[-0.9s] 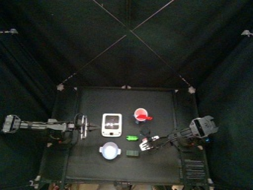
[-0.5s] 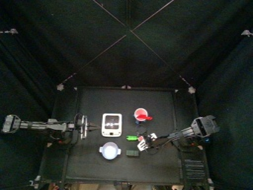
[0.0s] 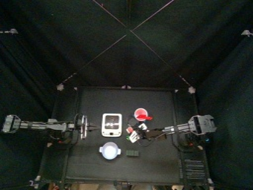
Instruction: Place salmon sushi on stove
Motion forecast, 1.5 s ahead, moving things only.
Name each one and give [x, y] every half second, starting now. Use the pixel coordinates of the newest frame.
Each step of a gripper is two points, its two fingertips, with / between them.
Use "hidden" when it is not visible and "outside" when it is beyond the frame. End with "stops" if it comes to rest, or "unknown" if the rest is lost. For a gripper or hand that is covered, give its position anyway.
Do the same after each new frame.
salmon sushi: [130, 130] [122, 126] [113, 122] [113, 121]
robot's right gripper: [128, 135]/[133, 130] [118, 128]/[122, 123] [111, 126]/[115, 121] [111, 125]/[115, 120]

